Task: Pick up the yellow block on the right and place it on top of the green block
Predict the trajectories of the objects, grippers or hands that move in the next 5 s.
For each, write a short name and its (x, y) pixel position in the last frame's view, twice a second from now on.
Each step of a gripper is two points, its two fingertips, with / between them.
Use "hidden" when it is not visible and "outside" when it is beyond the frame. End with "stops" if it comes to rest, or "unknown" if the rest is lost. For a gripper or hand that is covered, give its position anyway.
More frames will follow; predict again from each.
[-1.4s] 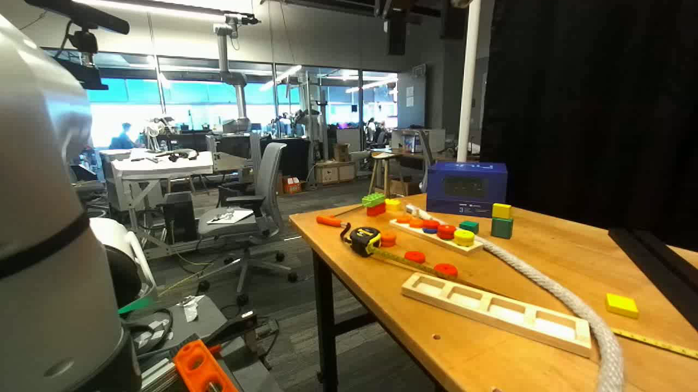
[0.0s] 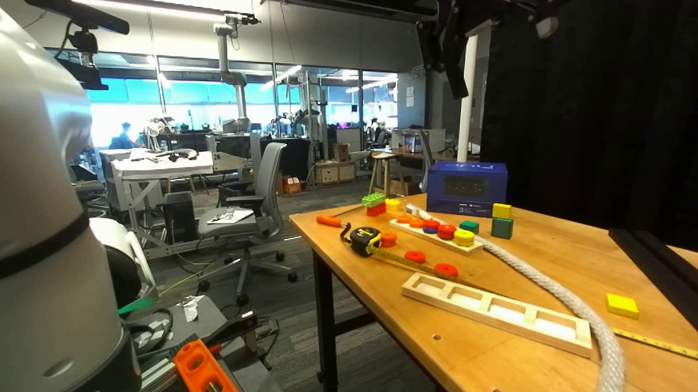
gripper: (543, 63)/(466, 95) (614, 111)/(516, 134) (648, 155)/(542, 159) (649, 193)/(553, 183) (677, 245)/(577, 224) (674, 280)/(579, 254) (670, 305)/(578, 274) (661, 311)/(574, 280) (656, 322)/(571, 289) (656, 323)/(572, 289) (643, 321)/(595, 302)

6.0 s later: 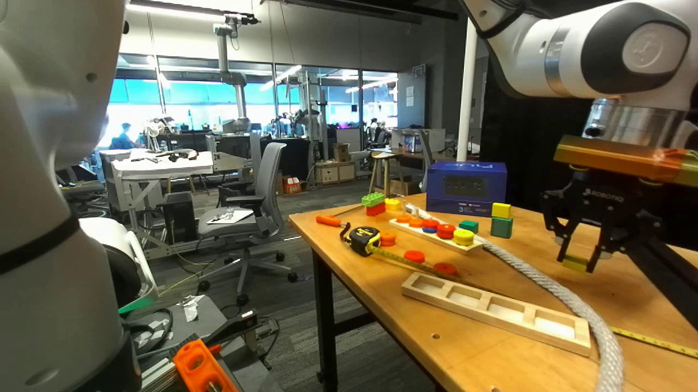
flat yellow block: (576, 262) (521, 225) (482, 220) (455, 219) (453, 220) (457, 219) (461, 219) (466, 218) stops
gripper: (590, 272)/(563, 263) (534, 230)/(511, 224) (492, 225)/(473, 221) (464, 223)/(446, 219) (461, 224)/(444, 221) (466, 220)/(449, 217) (470, 218)/(453, 216) (474, 220)/(458, 219) (476, 223)/(460, 221) (490, 224)/(454, 220) (490, 209)/(449, 205)

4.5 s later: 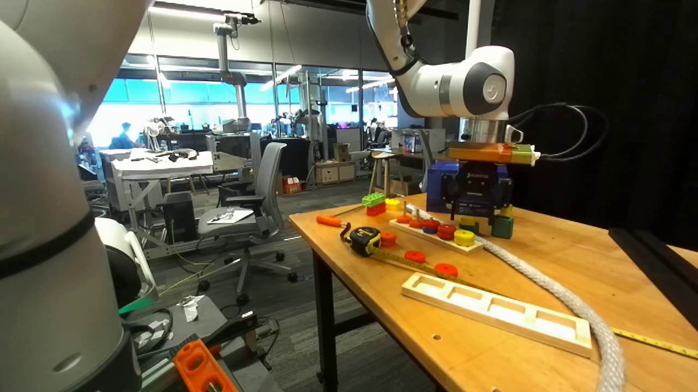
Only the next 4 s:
small yellow cube: (504, 210) (496, 212) (489, 215) stops
gripper: (489, 224)/(455, 220) (491, 211)/(450, 207) (472, 178)/(433, 177) (457, 152)/(417, 156) (442, 128)/(406, 137) (423, 89)/(390, 103) (387, 50)/(357, 59) (359, 33)/(332, 47) (352, 37)/(326, 51)

